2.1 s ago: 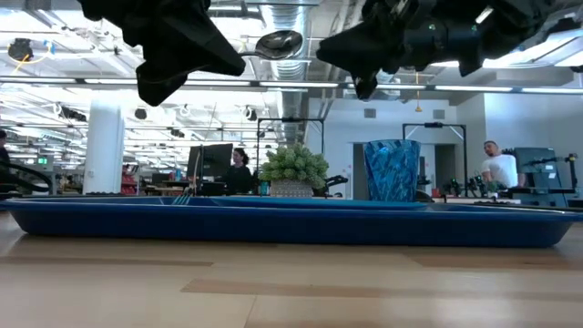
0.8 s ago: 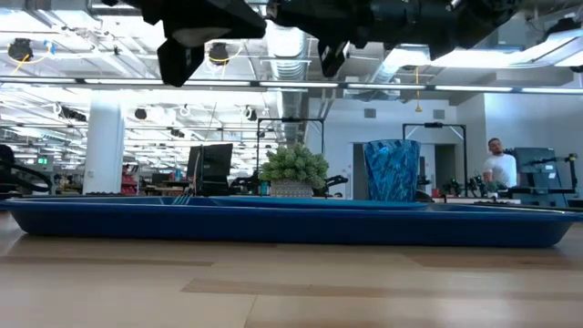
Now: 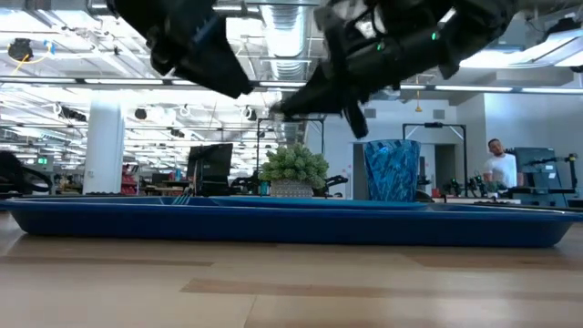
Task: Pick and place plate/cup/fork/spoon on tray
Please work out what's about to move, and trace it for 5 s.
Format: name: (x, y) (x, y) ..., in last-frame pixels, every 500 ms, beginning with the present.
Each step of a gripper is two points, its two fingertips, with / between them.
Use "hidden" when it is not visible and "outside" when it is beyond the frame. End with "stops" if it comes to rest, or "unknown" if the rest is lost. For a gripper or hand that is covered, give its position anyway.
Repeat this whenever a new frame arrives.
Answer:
metal spoon with dark handle: (248, 96) (226, 107) (217, 98) (215, 93) (198, 111) (149, 161) (176, 168) (174, 168) (172, 171) (169, 186) (170, 199)
robot's left gripper: (238, 94)/(248, 91) (216, 108)/(226, 114) (225, 102)/(238, 107) (233, 104)/(234, 104) (222, 121)/(222, 121) (175, 180)/(175, 180) (196, 192)/(196, 192) (188, 195)/(188, 195) (196, 192)/(196, 192) (192, 203)/(193, 203) (190, 211)/(192, 210)
robot's right gripper: (282, 102)/(283, 103) (273, 95)/(274, 95) (273, 80)/(273, 80) (271, 72)/(271, 73) (273, 82)/(279, 95) (313, 90)/(314, 92) (329, 79)/(330, 80) (329, 76)/(329, 76) (327, 73)/(327, 73) stops

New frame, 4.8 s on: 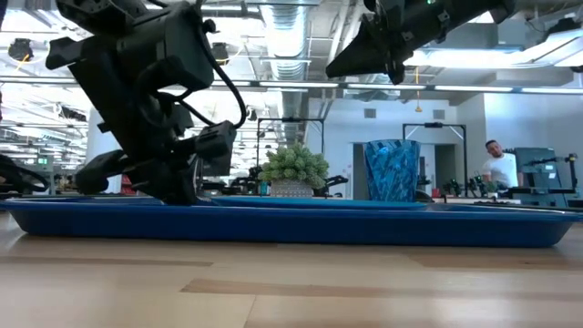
metal spoon with dark handle: (168, 196) (173, 204) (173, 204) (173, 204) (173, 204) (173, 204) (173, 204) (173, 204) (177, 203) stops
robot's left gripper: (191, 210)/(192, 210) (184, 213)/(193, 211) (190, 180)/(201, 180) (212, 193)/(213, 193) (208, 203)/(208, 203) (207, 201)/(207, 201) (209, 202)/(209, 202) (203, 209)/(203, 209) stops

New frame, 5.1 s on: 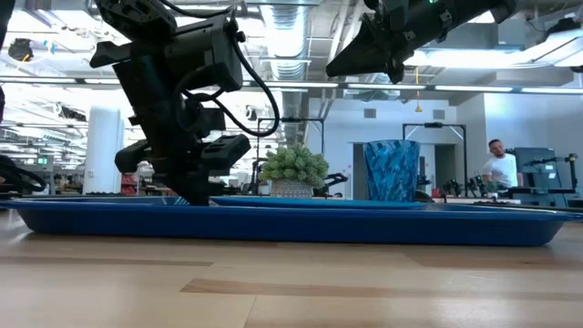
robot's left gripper: (204, 207)/(204, 207) (202, 204)/(202, 204) (212, 158)/(212, 158) (208, 99)/(208, 99) (171, 82)/(171, 82) (155, 86)/(155, 86) (155, 79)/(155, 79) (160, 85)/(160, 85) stops
robot's right gripper: (326, 69)/(326, 69) (326, 69)/(326, 69) (330, 63)/(330, 64) (383, 54)/(383, 54) (415, 79)/(415, 79) (431, 92)/(431, 92) (447, 95)/(446, 95) stops

